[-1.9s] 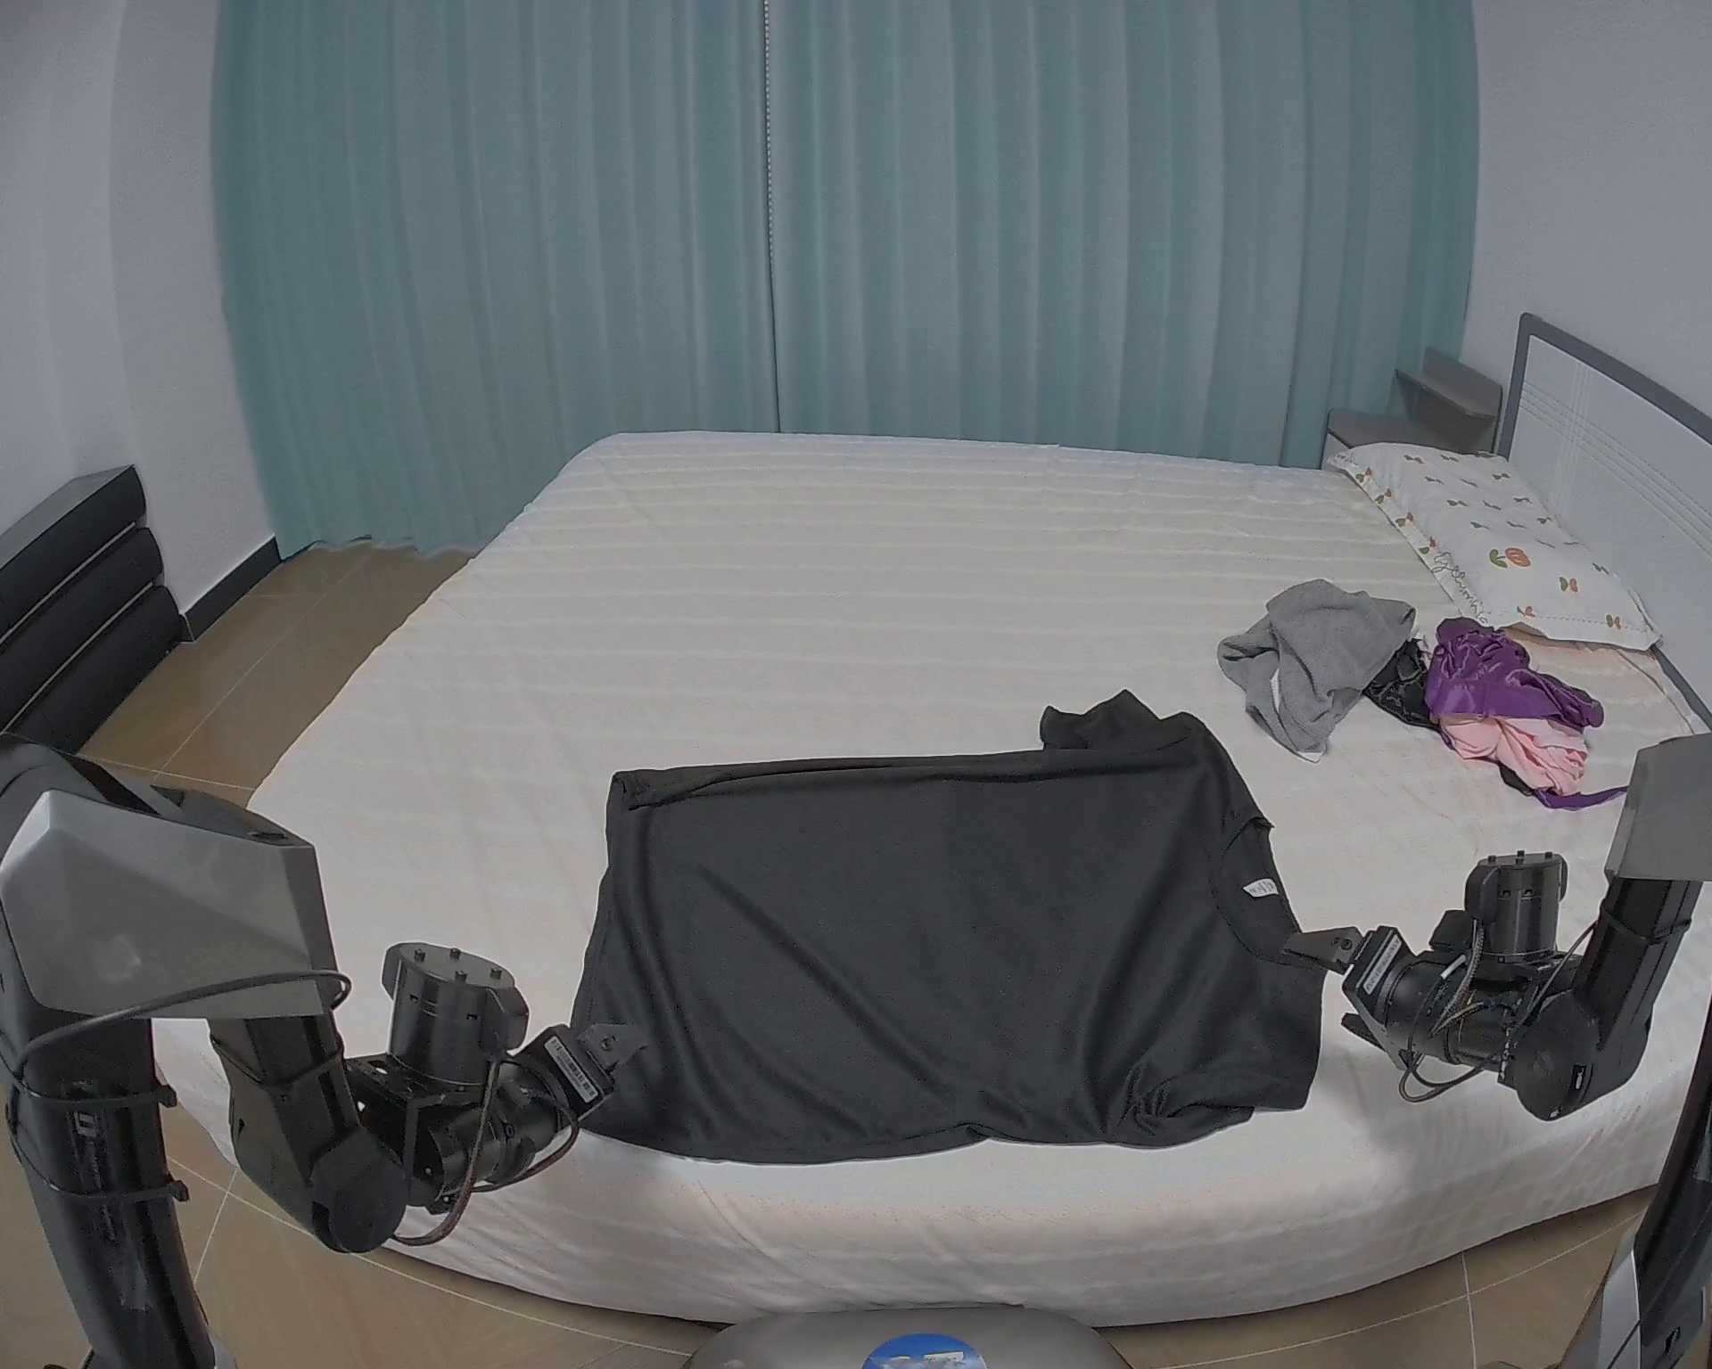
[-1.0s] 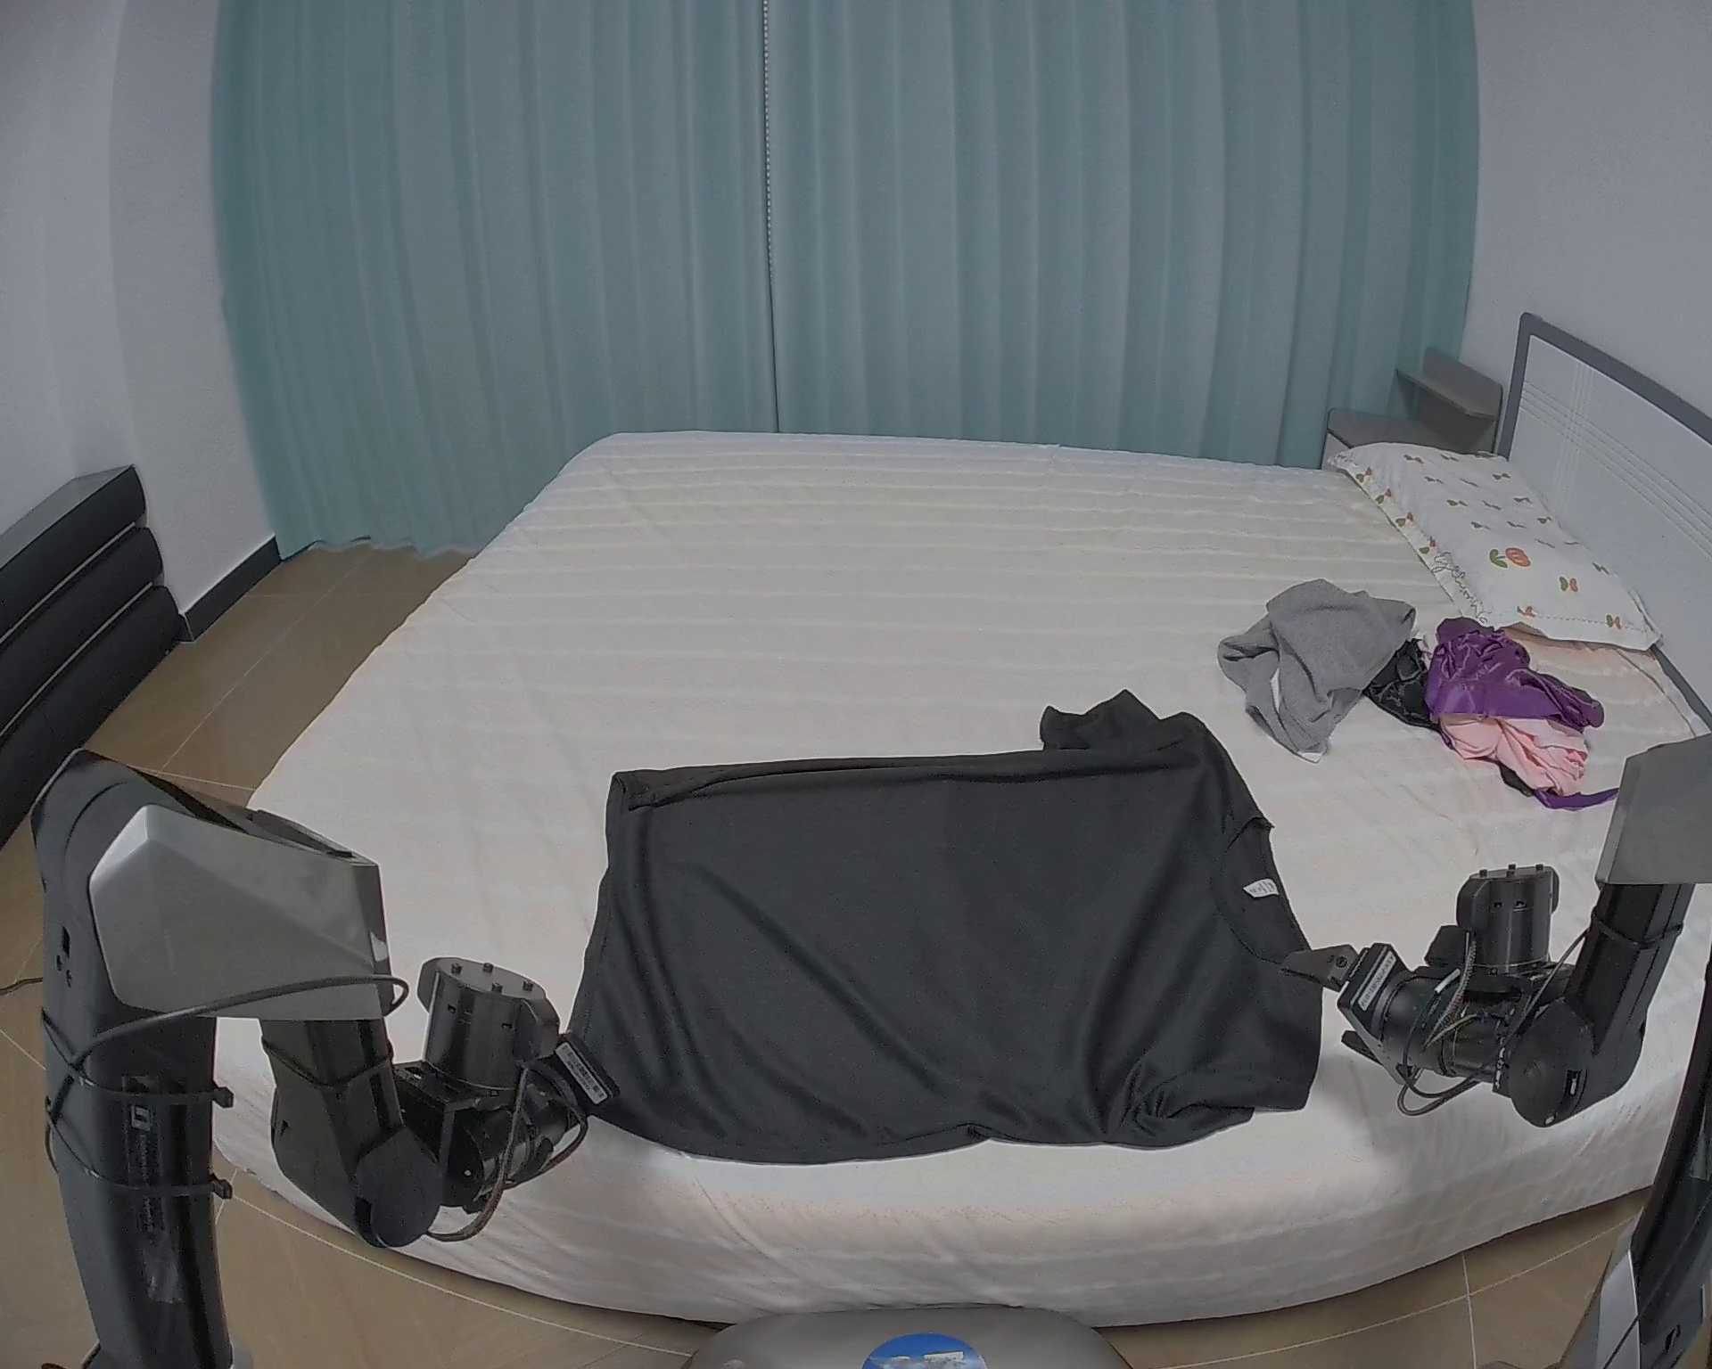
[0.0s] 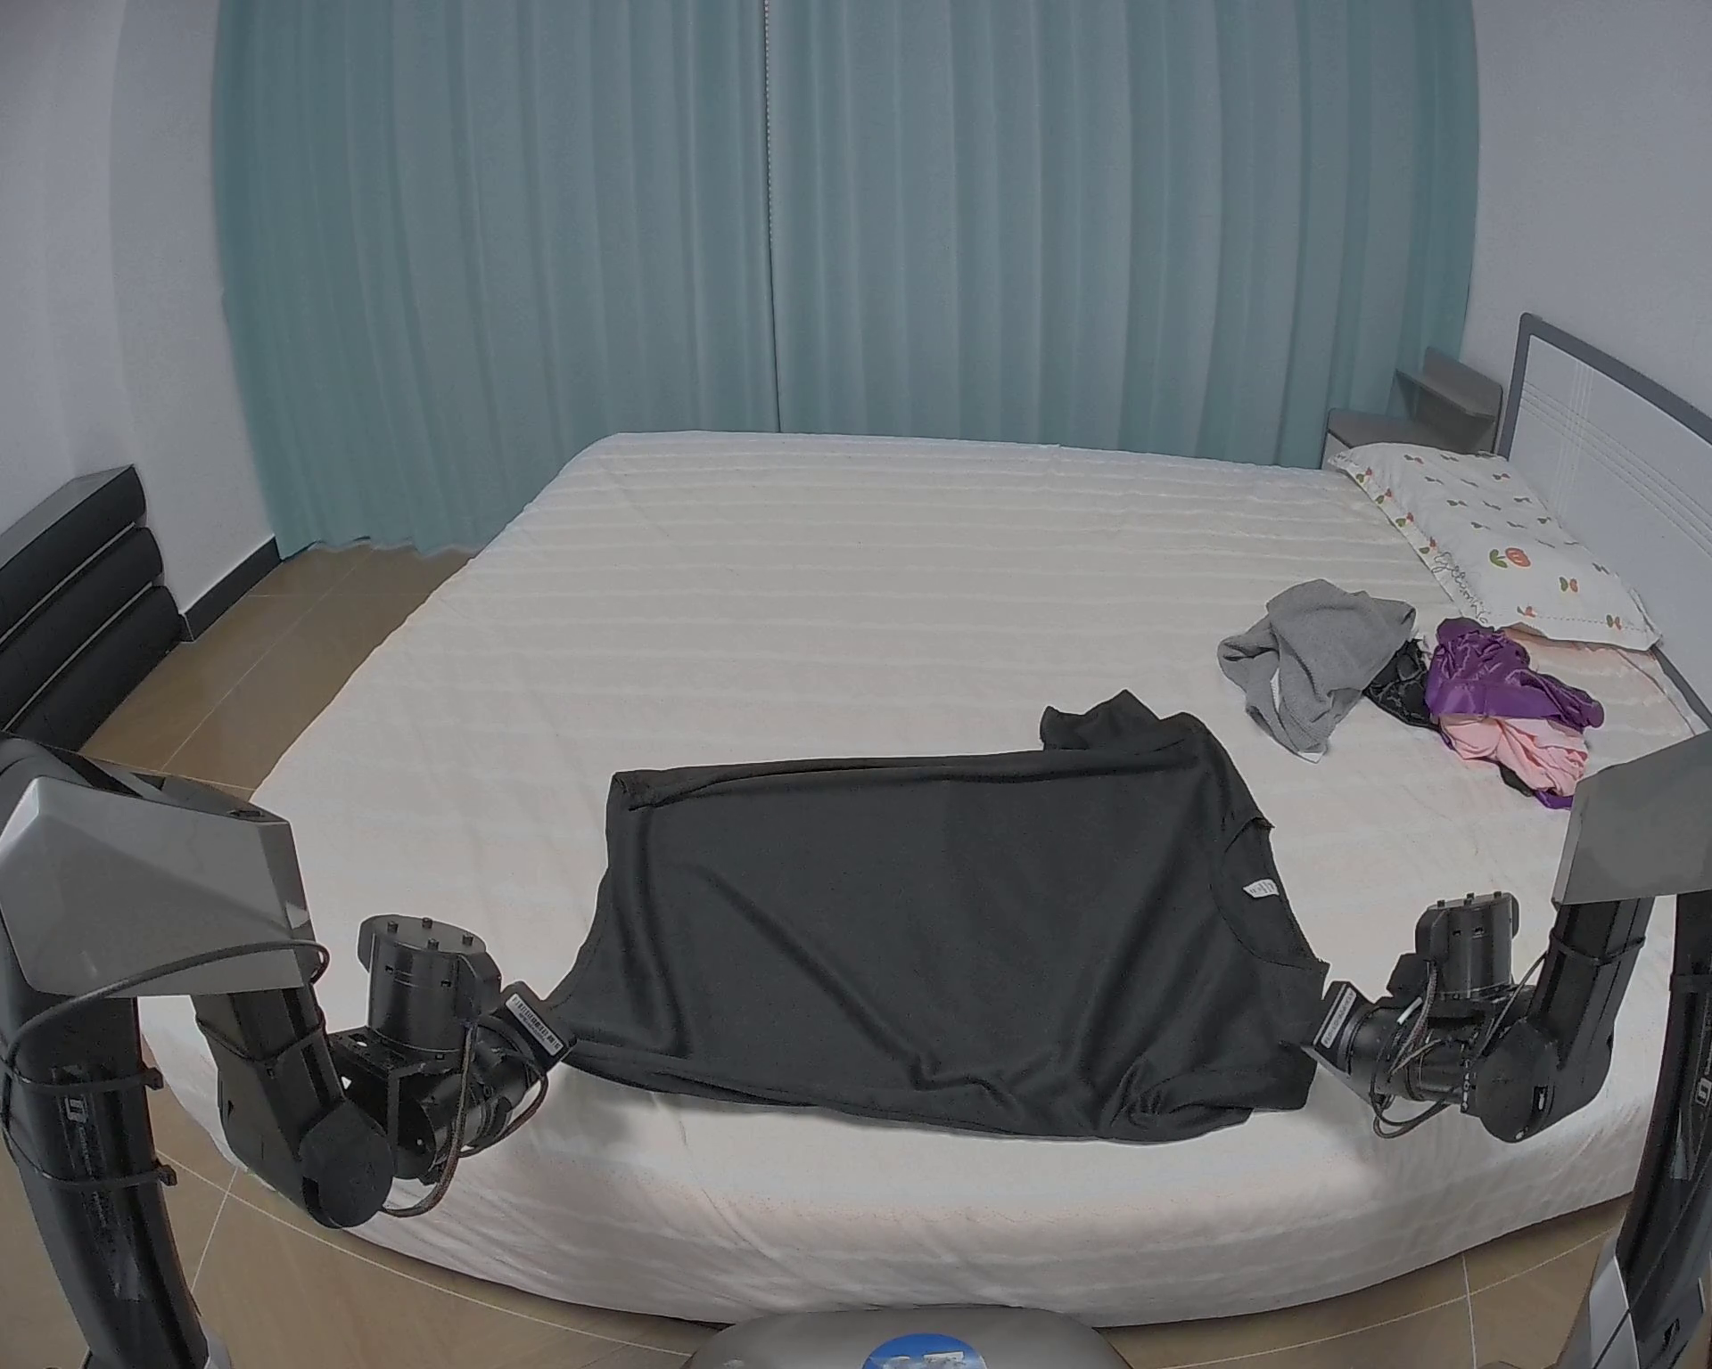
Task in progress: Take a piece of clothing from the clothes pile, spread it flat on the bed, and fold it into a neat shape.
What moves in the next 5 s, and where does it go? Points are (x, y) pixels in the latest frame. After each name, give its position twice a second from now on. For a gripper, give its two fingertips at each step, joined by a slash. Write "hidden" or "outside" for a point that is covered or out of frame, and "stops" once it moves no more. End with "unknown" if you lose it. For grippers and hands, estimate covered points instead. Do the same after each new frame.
black T-shirt: (955, 925) (955, 917) (955, 920) (955, 915) (955, 890) stops
robot's left gripper: (541, 1036)/(546, 1031) (538, 1000)/(542, 995) (538, 1014)/(543, 1009) (541, 1011)/(546, 1006) (518, 954)/(523, 949) (523, 973)/(527, 968) (523, 989)/(528, 984) (517, 1009)/(522, 1004) stops
robot's right gripper: (1286, 1038)/(1290, 1041) (1285, 1000)/(1296, 1011) (1250, 1045)/(1315, 1077) (1284, 1017)/(1289, 1019) (1277, 898)/(1281, 901) (1234, 852)/(1247, 864) (1204, 860)/(1273, 917) (1182, 962)/(1261, 1003) (1149, 976)/(1233, 1014) (1183, 993)/(1197, 998) (1260, 1019)/(1264, 1021)

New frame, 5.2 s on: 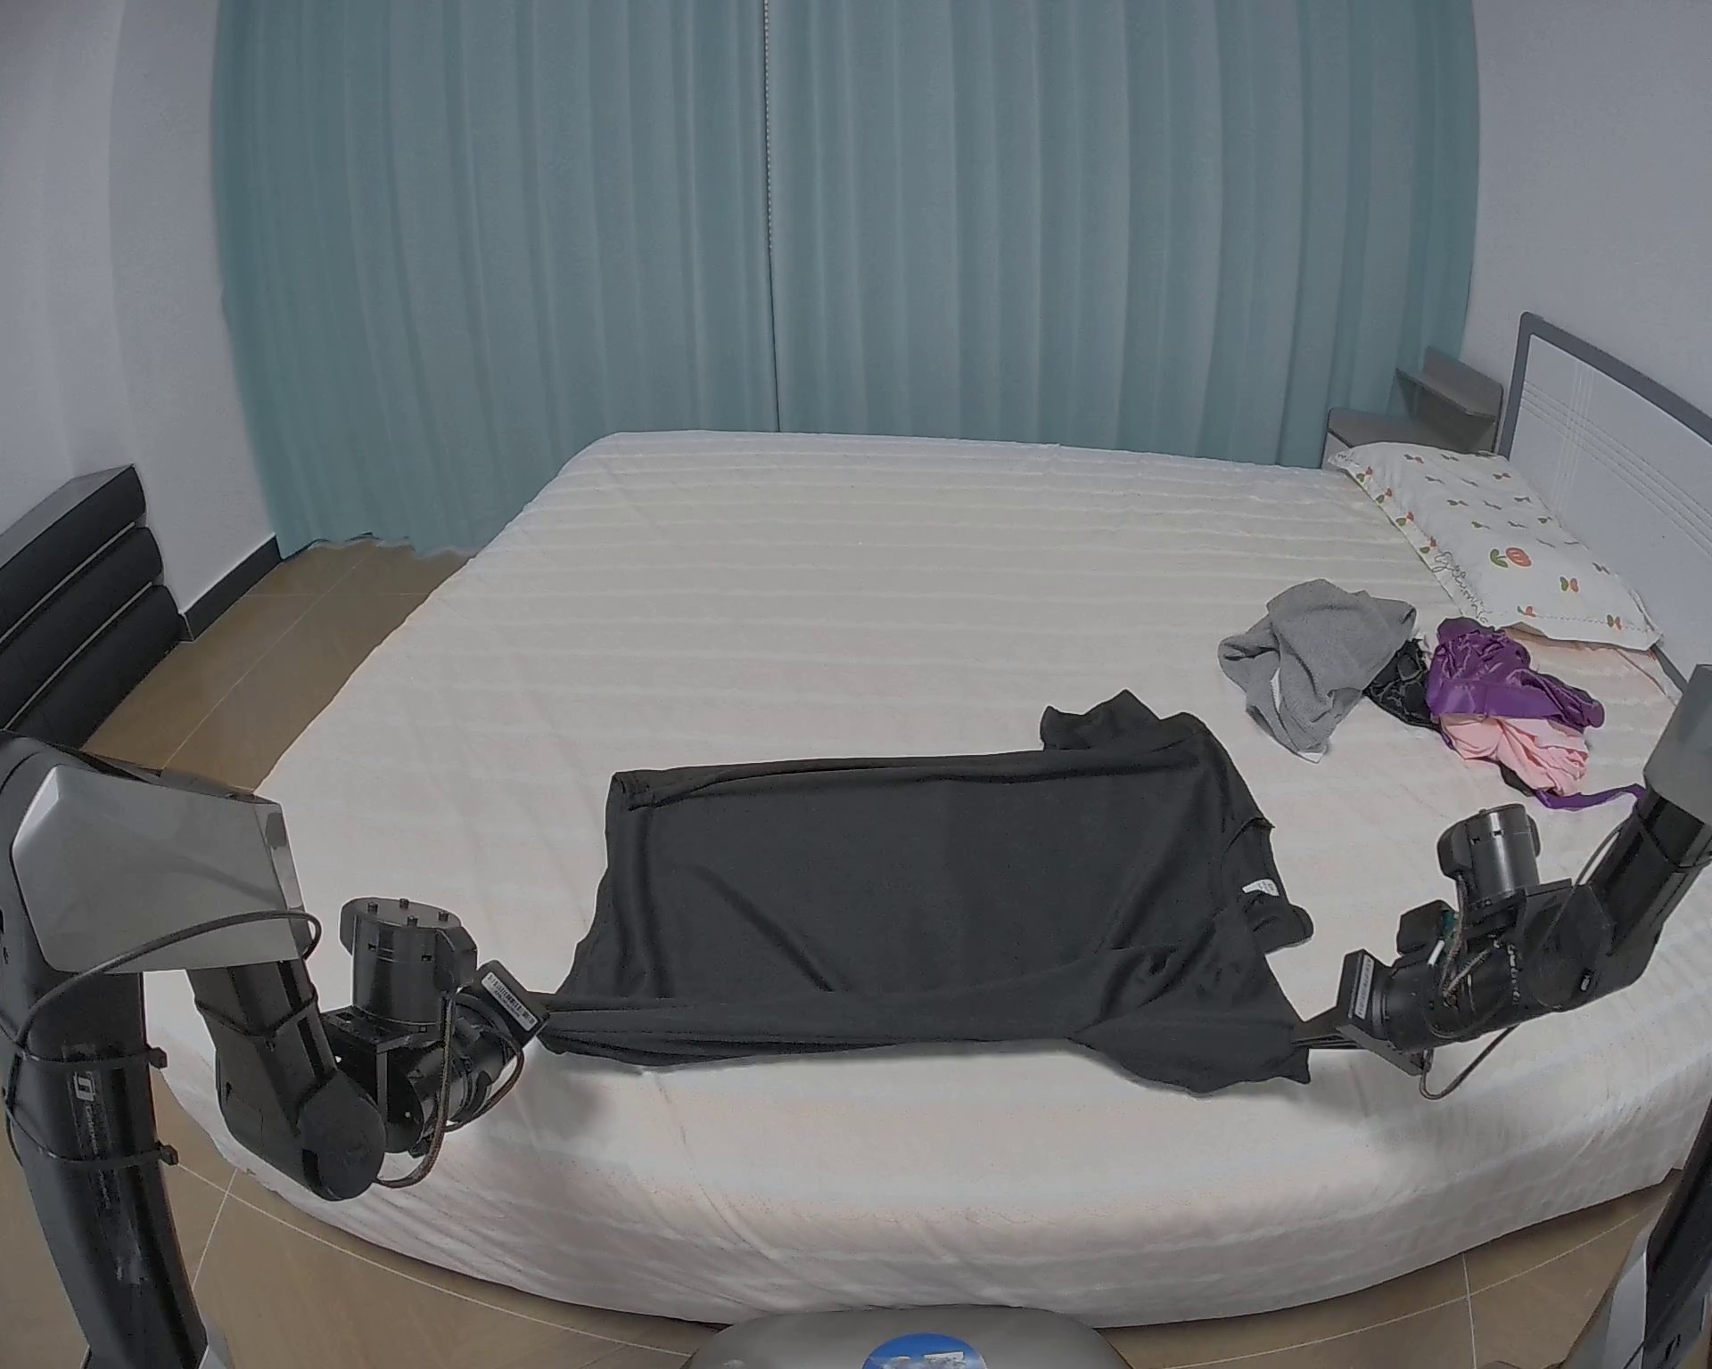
black T-shirt: (952, 898) (958, 933) (958, 949) (955, 952) (955, 952) (957, 954) (966, 966) (974, 982) stops
robot's left gripper: (513, 1014)/(518, 1010) (523, 1067)/(528, 1064) (536, 1097)/(542, 1093) (535, 1101)/(541, 1098) (535, 1107)/(541, 1104) (534, 1110)/(540, 1107) (530, 1136)/(537, 1134) (526, 1163)/(545, 1158) (487, 1151)/(592, 1110) (486, 1113)/(582, 1058) (491, 1114)/(587, 1058)
robot's right gripper: (1295, 1037)/(1300, 1039) (1359, 1154)/(1363, 1155) (1353, 1209)/(1367, 1210) (1310, 1100)/(1386, 1117) (1261, 1066)/(1343, 1086) (1301, 1082)/(1310, 1084) (1357, 1105)/(1362, 1107) (1364, 1116)/(1372, 1118) (1326, 1062)/(1400, 1095) (1331, 1015)/(1397, 1064) (1334, 1010)/(1400, 1060)

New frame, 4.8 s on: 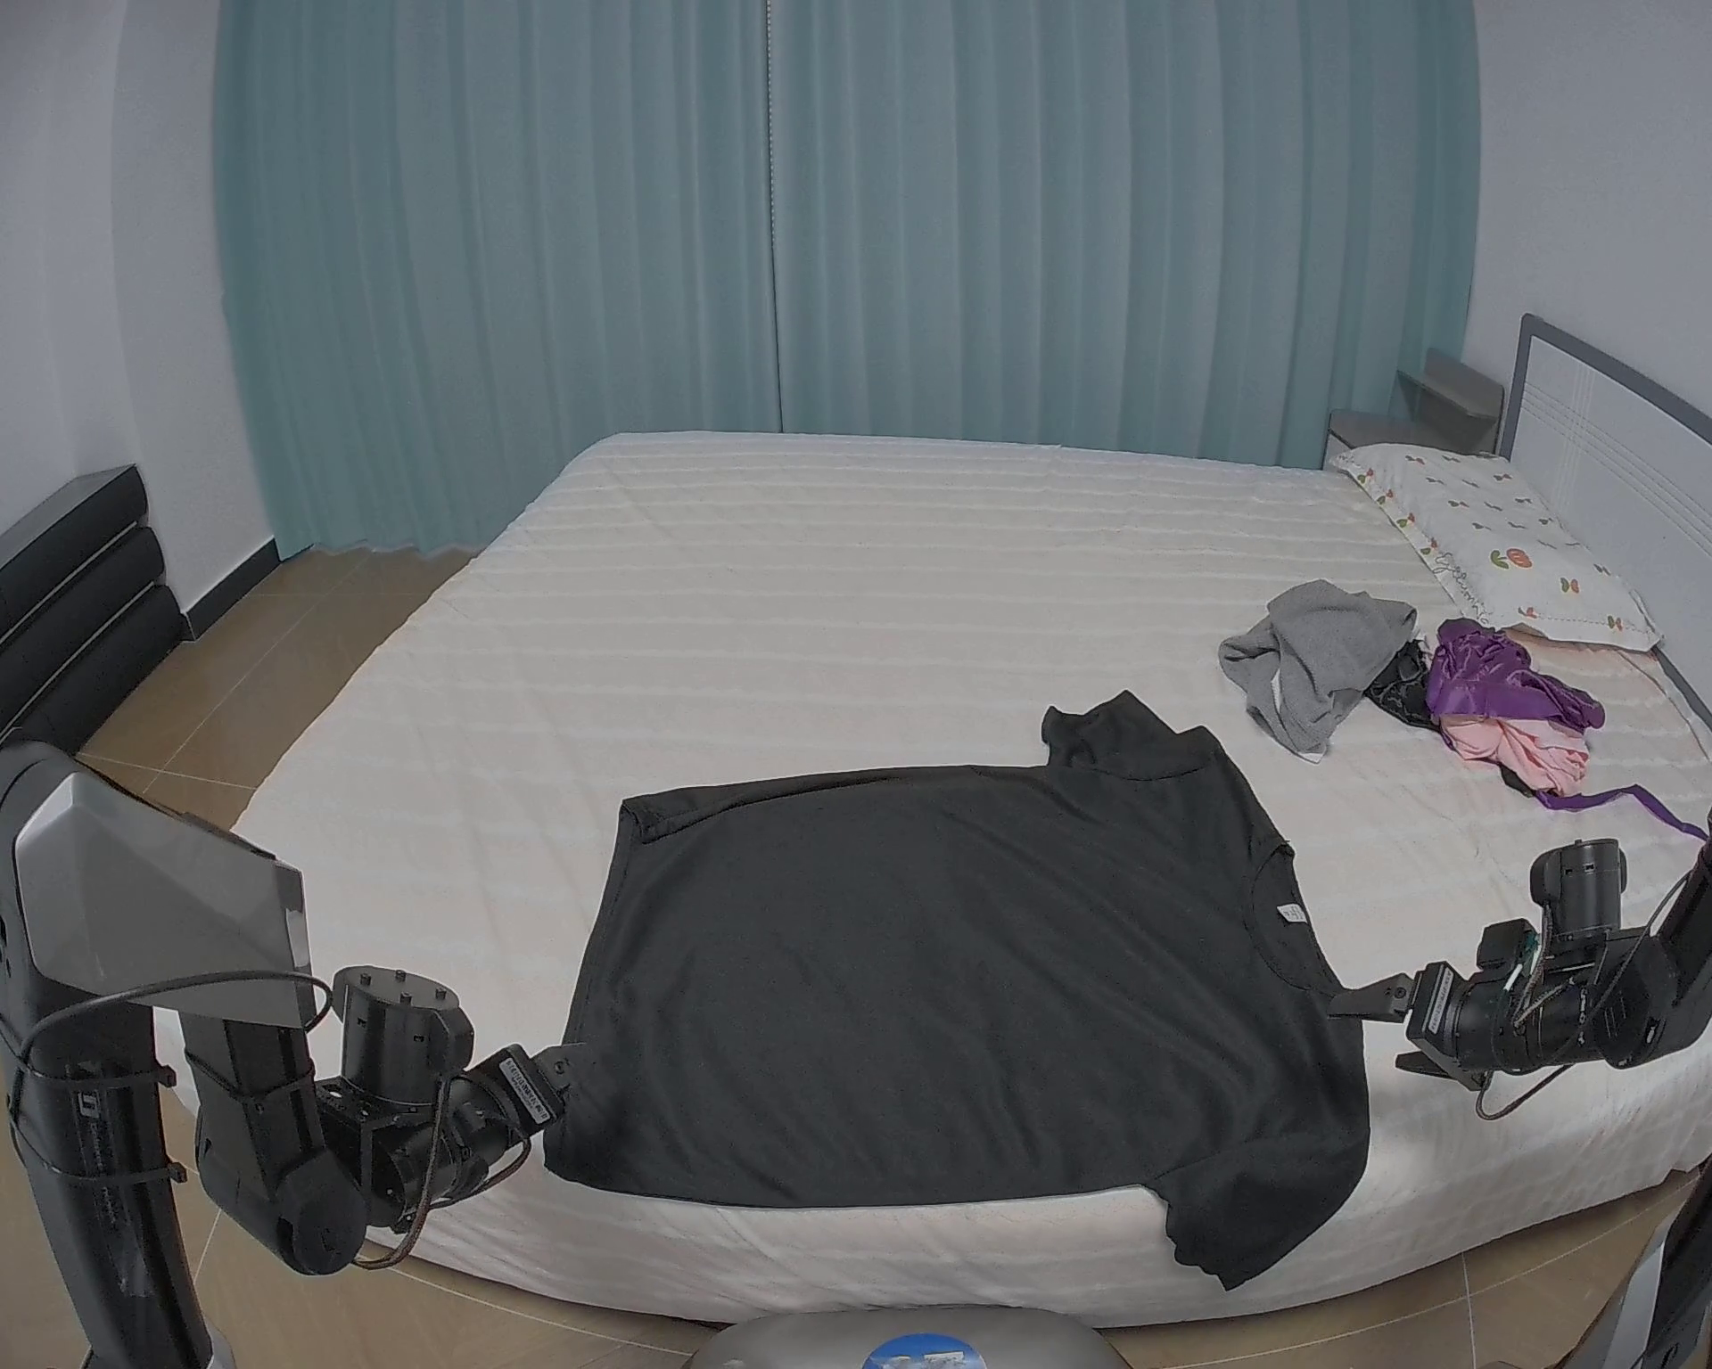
black T-shirt: (974, 987) (976, 992) (982, 1040) stops
robot's left gripper: (488, 1112)/(583, 1055) (497, 1113)/(592, 1055) (497, 1106)/(592, 1047) (519, 1006)/(609, 940) (593, 897)/(677, 830) (626, 896)/(707, 833) (648, 867)/(726, 804) (569, 778)/(626, 701) (589, 808)/(648, 732) (625, 823)/(661, 784) (612, 784)/(615, 780)
robot's right gripper: (1333, 1011)/(1399, 1061) (1326, 1012)/(1394, 1061) (1325, 1014)/(1392, 1062) (1316, 1005)/(1382, 1059) (1307, 1006)/(1373, 1060) (1303, 1017)/(1370, 1070) (1302, 1024)/(1368, 1078) (1306, 1025)/(1373, 1079) (1302, 1034)/(1369, 1087) (1302, 1029)/(1368, 1082) (1286, 928)/(1354, 979)

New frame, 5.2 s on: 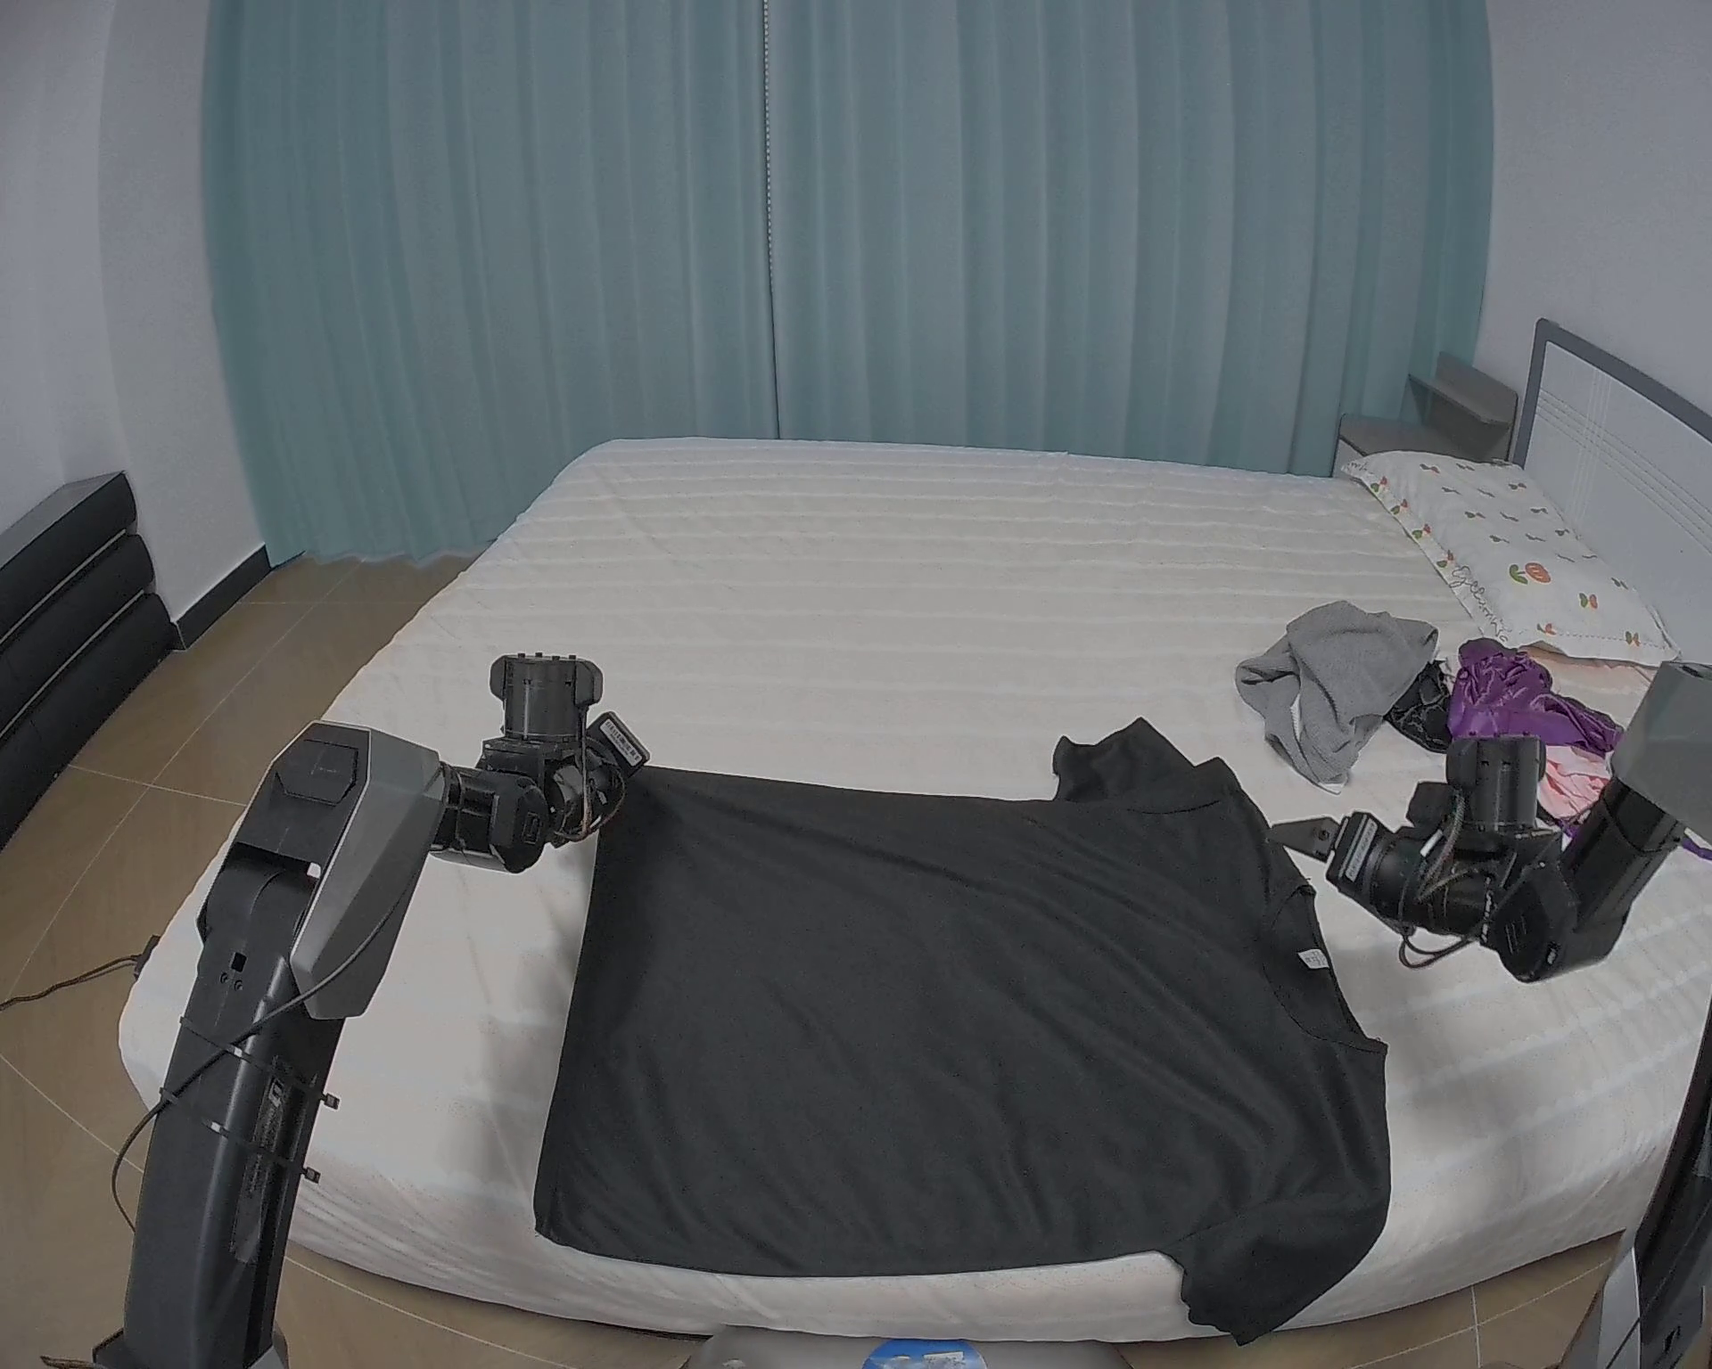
black T-shirt: (974, 1027) (972, 1025) (975, 1029) (977, 1022) (978, 995) (979, 981) (980, 995) (981, 1010) stops
robot's left gripper: (606, 767)/(610, 764) (603, 754)/(607, 751) (611, 769)/(616, 766) (625, 773)/(629, 769) (603, 738)/(607, 734) (598, 716)/(602, 712) (619, 747)/(623, 743) (595, 795)/(655, 740) (560, 809)/(632, 740) (505, 882)/(586, 804) (483, 977)/(563, 892)
robot's right gripper: (1273, 841)/(1342, 893) (1219, 767)/(1288, 816) (1191, 761)/(1259, 806) (1226, 794)/(1230, 797) (1265, 721)/(1269, 723) (1287, 688)/(1290, 691) (1267, 741)/(1270, 744) (1227, 746)/(1283, 793) (1259, 761)/(1319, 817) (1308, 822)/(1366, 888) (1329, 926)/(1384, 993)

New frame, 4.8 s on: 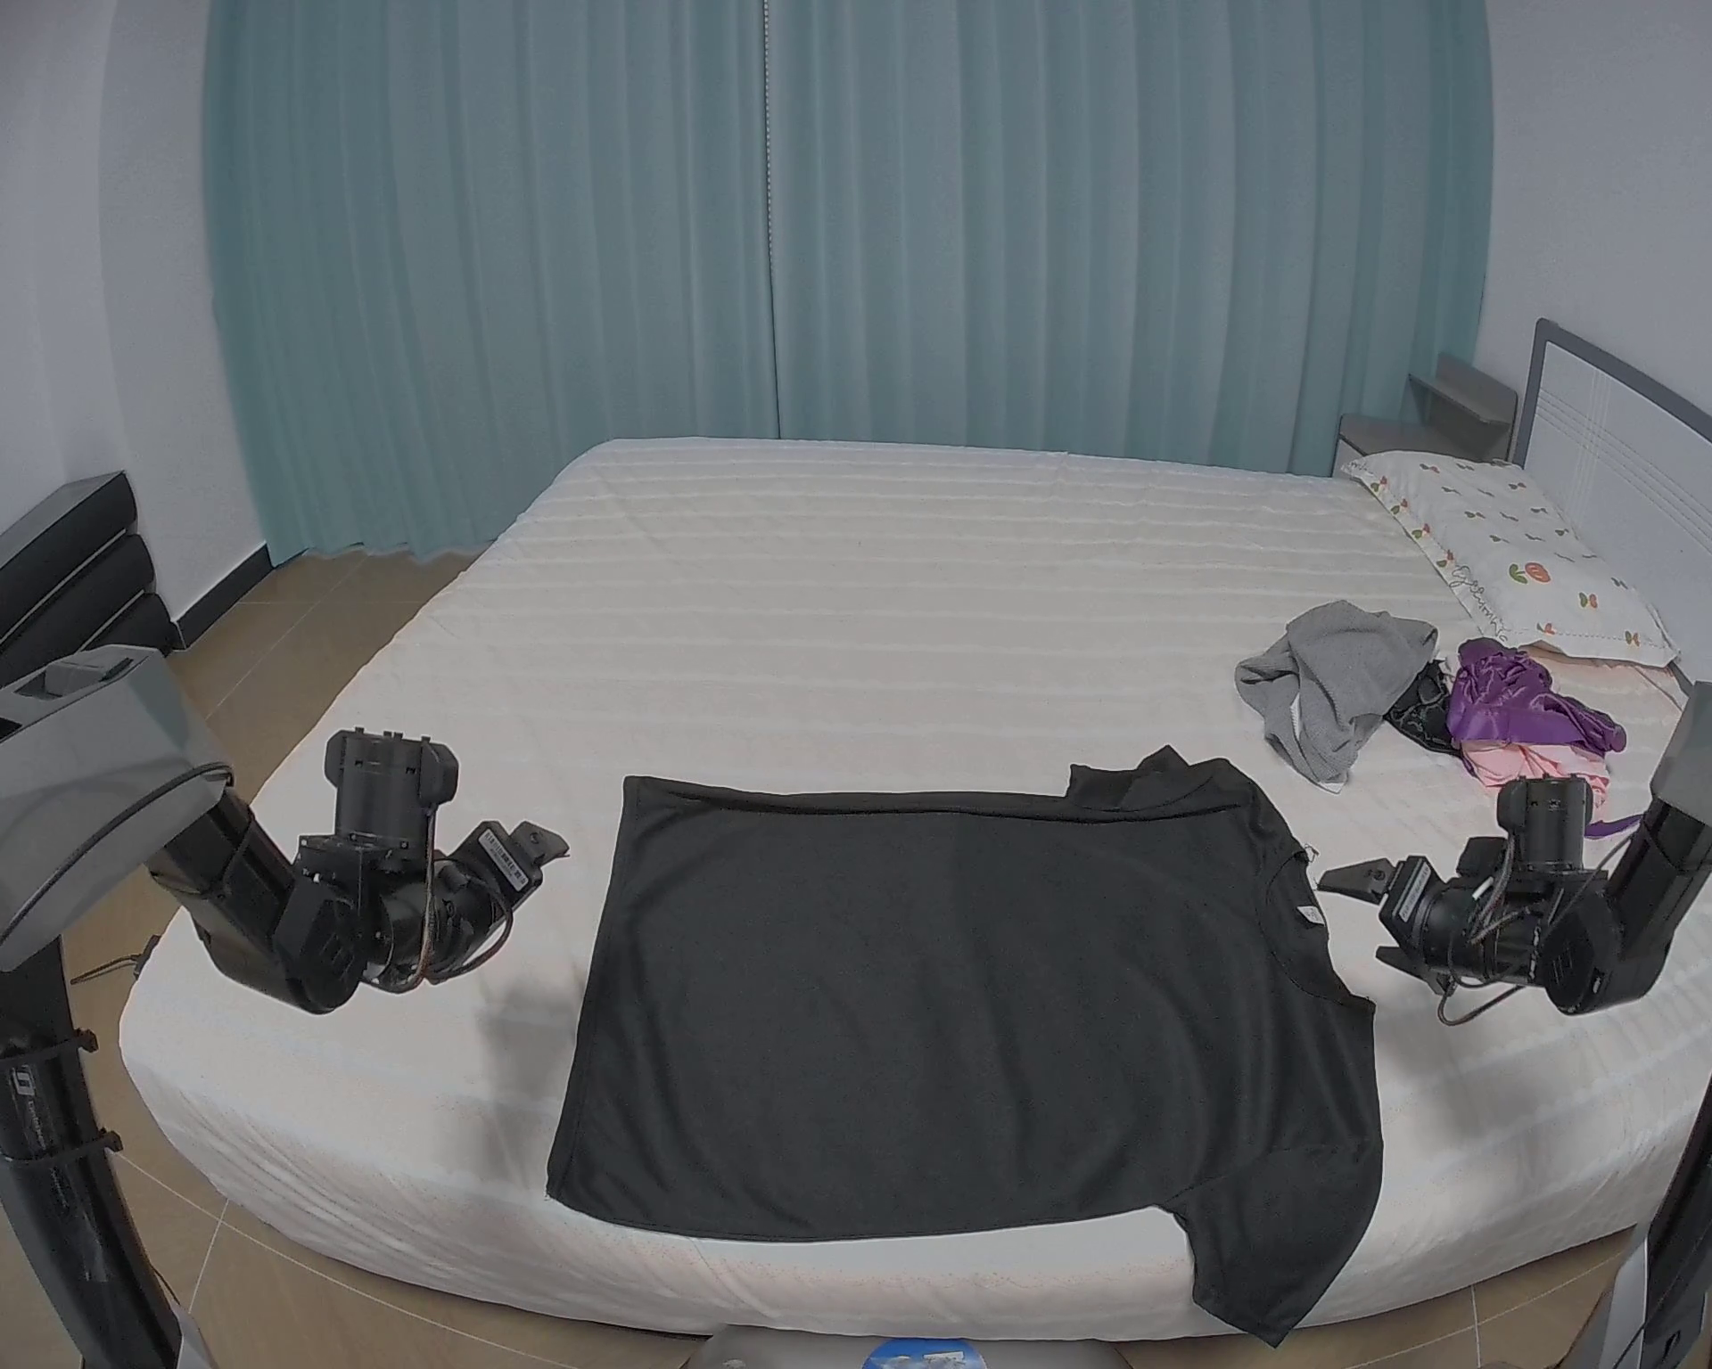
black T-shirt: (982, 1016) (982, 1016) (979, 957) (961, 955) (942, 953) stops
robot's left gripper: (479, 933)/(561, 852) (506, 1036)/(582, 946) (517, 1103)/(588, 1017) (518, 1111)/(587, 1023) (517, 1114)/(589, 1030) (500, 1140)/(592, 1083) (506, 1120)/(601, 1072) (508, 1108)/(590, 1065) (518, 1102)/(524, 1099) stops
robot's right gripper: (1324, 884)/(1380, 951) (1327, 971)/(1379, 1038) (1327, 999)/(1375, 1068) (1325, 1007)/(1373, 1075) (1319, 1015)/(1369, 1082) (1314, 1023)/(1365, 1089) (1313, 1018)/(1364, 1084) (1313, 1016)/(1363, 1082) (1314, 1016)/(1364, 1082) (1284, 1025)/(1345, 1084) (1254, 1030)/(1324, 1078)

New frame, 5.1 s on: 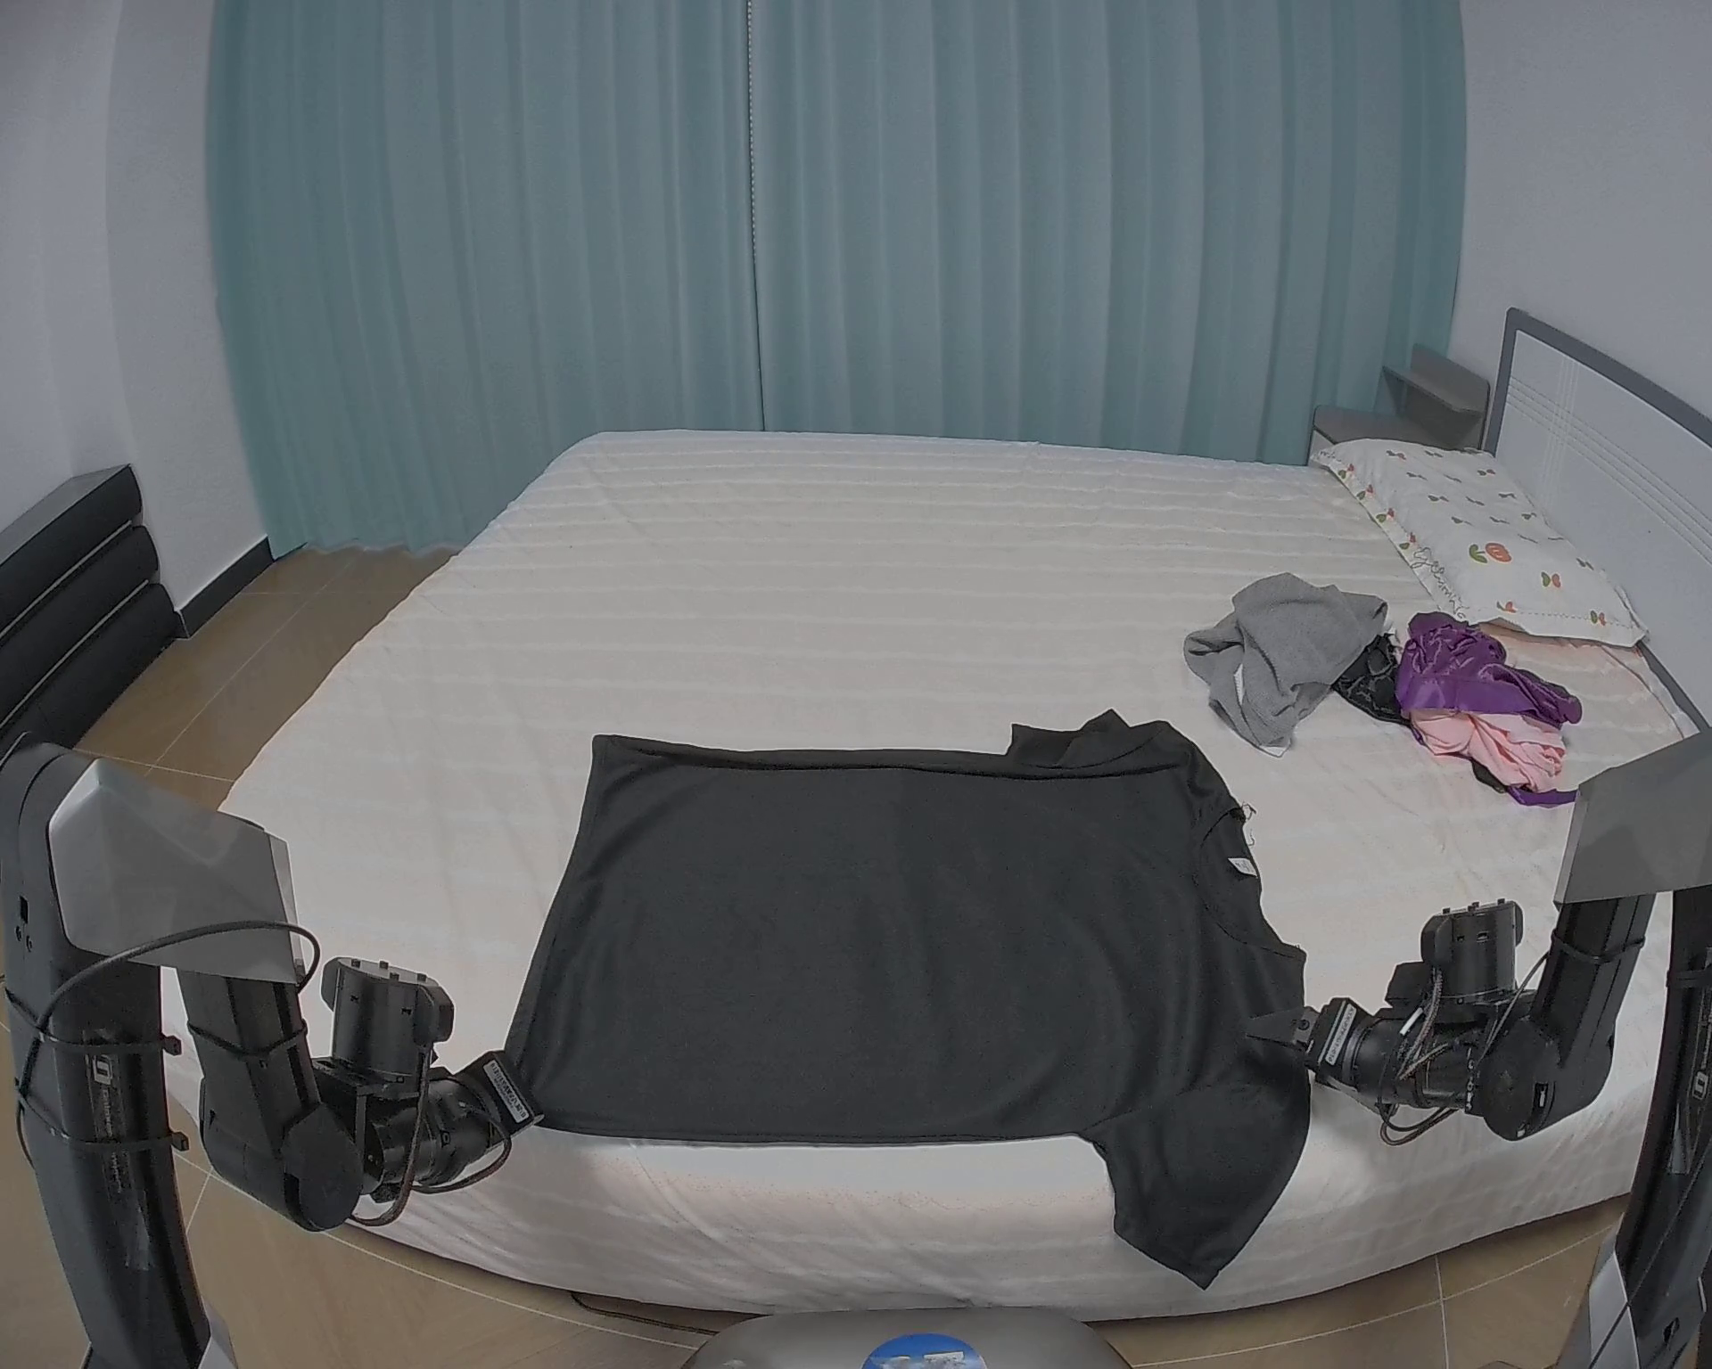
black T-shirt: (934, 949) (931, 947) (926, 933) (926, 933) (926, 933) (926, 933) (926, 934) (929, 938) (934, 951) (934, 973) (939, 1000)
robot's left gripper: (519, 1105)/(524, 1102) (519, 1105)/(524, 1102) (519, 1106)/(524, 1102) (518, 1108)/(524, 1104) (518, 1108)/(523, 1104) (518, 1109)/(524, 1105) (518, 1108)/(523, 1104) (517, 1108)/(523, 1104) (502, 1103)/(507, 1100) (494, 1143)/(500, 1141) (486, 1188)/(493, 1187)
robot's right gripper: (1252, 1030)/(1319, 1075) (1281, 1035)/(1285, 1038) (1285, 969)/(1289, 972) (1258, 943)/(1323, 992) (1254, 1036)/(1321, 1073) (1220, 1079)/(1294, 1108) (1246, 1095)/(1253, 1098) (1290, 1104)/(1294, 1106) (1323, 1140)/(1327, 1142) (1343, 1192)/(1347, 1192) (1361, 1212)/(1365, 1212)

